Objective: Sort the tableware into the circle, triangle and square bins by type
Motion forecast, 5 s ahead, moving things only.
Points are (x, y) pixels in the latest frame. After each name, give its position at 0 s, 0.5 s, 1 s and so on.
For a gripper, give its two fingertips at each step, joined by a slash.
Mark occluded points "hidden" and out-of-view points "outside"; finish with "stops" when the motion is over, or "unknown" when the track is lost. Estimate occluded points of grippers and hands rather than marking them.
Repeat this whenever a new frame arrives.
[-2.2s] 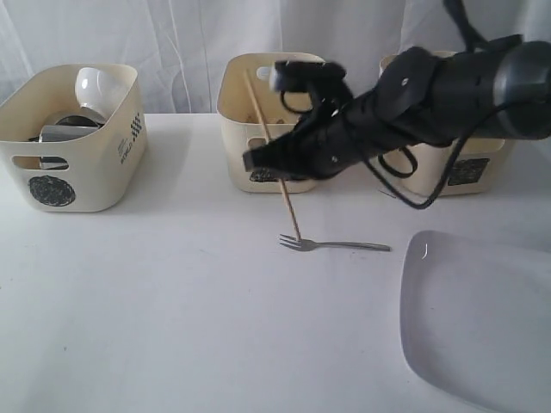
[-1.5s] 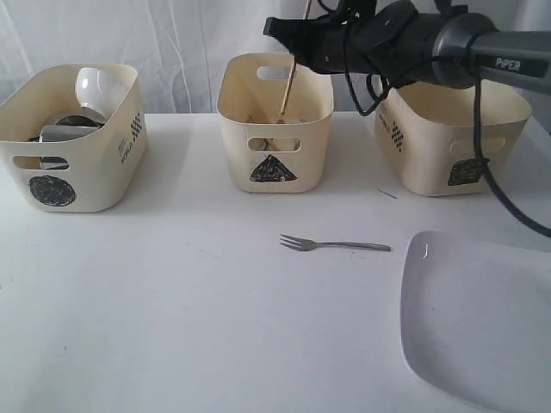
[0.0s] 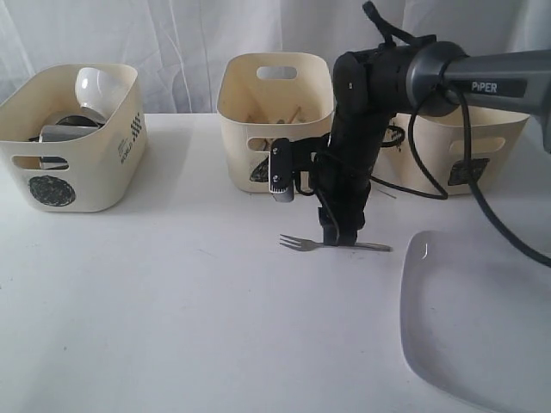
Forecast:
metal fork: (334, 244) (334, 244) (333, 258) (324, 169) (315, 80) (298, 78) (283, 132) stops
robot's right gripper: (326, 240)/(324, 211) (329, 258)/(327, 229) (327, 262)/(327, 259) (276, 220)/(278, 218) (292, 66)/(296, 67) (291, 47)/(294, 48) (270, 58)/(294, 58) (325, 200)/(355, 174) (401, 364)/(434, 306) (410, 407)/(437, 348) (411, 378)/(419, 362)

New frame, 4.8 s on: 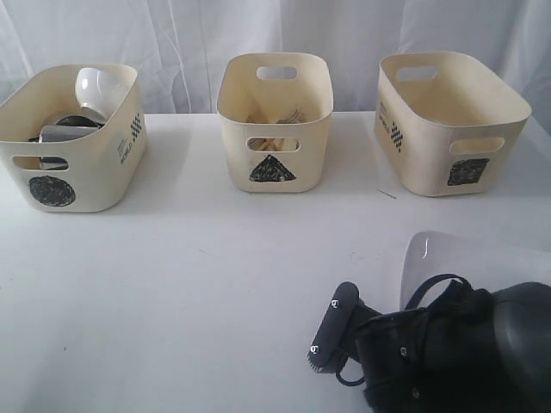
white square plate: (491, 320) (500, 310) (517, 239) (534, 60) hidden (508, 41) (448, 88) (424, 101) (417, 105) stops
robot's right gripper: (409, 390)/(431, 343) (393, 358)/(402, 345) (462, 286)/(466, 283) (538, 61)/(544, 57) outside outside (373, 53)/(376, 51) (387, 40)/(411, 23) outside outside outside

